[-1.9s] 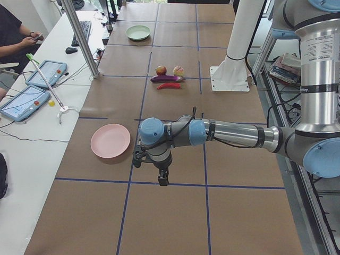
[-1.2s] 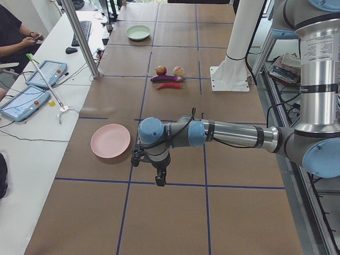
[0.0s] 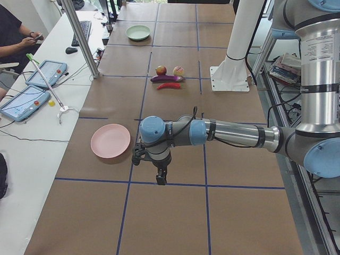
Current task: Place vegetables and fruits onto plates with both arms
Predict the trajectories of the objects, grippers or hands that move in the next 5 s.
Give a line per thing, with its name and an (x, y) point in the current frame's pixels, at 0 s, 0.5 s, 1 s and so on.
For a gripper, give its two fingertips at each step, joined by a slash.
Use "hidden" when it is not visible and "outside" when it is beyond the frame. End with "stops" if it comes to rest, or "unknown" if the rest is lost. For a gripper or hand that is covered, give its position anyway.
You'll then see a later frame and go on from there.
robot's right gripper: (178, 5)/(178, 0) (177, 6)/(176, 2) (176, 9)/(174, 5) (169, 18)/(168, 15) (168, 33)/(168, 30) (175, 52)/(176, 47) (177, 62)/(180, 58) (175, 70)/(179, 64) (176, 72)/(180, 67) (176, 76)/(180, 70) (176, 74)/(180, 70)

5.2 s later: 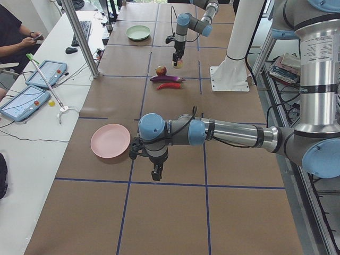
yellow-pink peach: (177, 64) (166, 47) (155, 31) (149, 26) (146, 26) (143, 26) (142, 28) stops
purple eggplant: (167, 79) (167, 79) (167, 79) (167, 79) (167, 79) (167, 79) (167, 79) (167, 79) (167, 79) (158, 77) (140, 92)
robot's left gripper: (159, 177)/(164, 159) (159, 175)/(163, 157) (157, 158)/(163, 140) (156, 130)/(162, 115) (158, 97)/(163, 84) (168, 84)/(172, 74) (172, 80)/(176, 71) (171, 81)/(175, 74) (172, 82)/(174, 77) (165, 79)/(166, 76) (148, 90)/(148, 87)
robot's right gripper: (175, 67)/(179, 63) (168, 49)/(171, 45) (154, 33)/(155, 29) (146, 26)/(146, 21) (142, 29)/(143, 24) (142, 30)/(143, 25) (142, 29)/(142, 24) (142, 28)/(143, 23) (142, 27)/(143, 22) (143, 27)/(143, 22) (147, 33)/(149, 29)

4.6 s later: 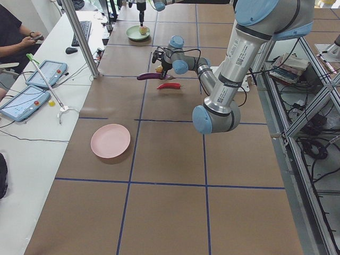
purple eggplant: (155, 76) (134, 99) (117, 118) (112, 126) (108, 134) (105, 139) stops
robot's left gripper: (161, 80)/(161, 77) (142, 97)/(143, 94) (121, 125)/(122, 122) (111, 137)/(113, 133) (105, 141)/(110, 131) (104, 138)/(109, 126) (110, 137)/(114, 123) (112, 136)/(116, 121) (118, 122)/(120, 108) (142, 104)/(143, 92) (162, 94)/(164, 83)
robot's right gripper: (143, 28)/(144, 23) (149, 36)/(152, 33) (159, 49)/(163, 45) (164, 55)/(167, 51) (166, 59)/(170, 55) (165, 62)/(169, 58) (159, 70)/(164, 65) (160, 71)/(165, 65) (159, 73)/(164, 66) (158, 75)/(163, 69) (154, 71)/(159, 66)

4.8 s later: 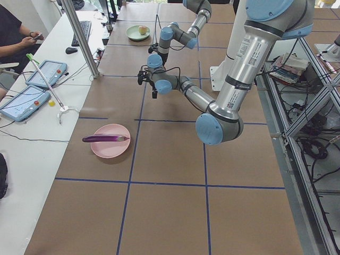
red chili pepper: hidden hidden hidden (167, 83) (154, 80) (139, 87) (120, 112) (107, 135) (108, 150) (110, 147) (110, 146)
robot's left gripper: (155, 98)/(157, 87) (170, 88)/(172, 79) (175, 88)/(178, 82) (173, 85)/(173, 83) (162, 80)/(163, 77) (145, 85)/(146, 83) (124, 110)/(125, 107) (115, 139)/(116, 136) (114, 149)/(116, 145) (112, 146)/(117, 133) (129, 141)/(133, 126)
robot's right gripper: (158, 74)/(162, 69) (146, 61)/(150, 56) (137, 46)/(141, 41) (133, 38)/(136, 32) (134, 33)/(136, 28) (134, 33)/(137, 27) (134, 30)/(137, 25) (139, 27)/(142, 23) (139, 27)/(143, 24) (148, 24)/(151, 21) (162, 16)/(165, 12)

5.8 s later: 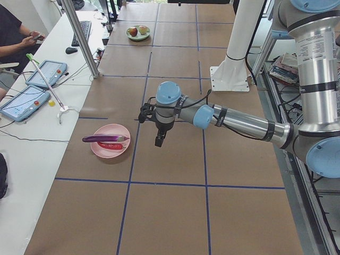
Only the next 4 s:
robot's left gripper: (159, 145)/(165, 130) (159, 171)/(166, 154) (160, 174)/(166, 155) (165, 172)/(169, 153) (168, 181)/(171, 161) stops

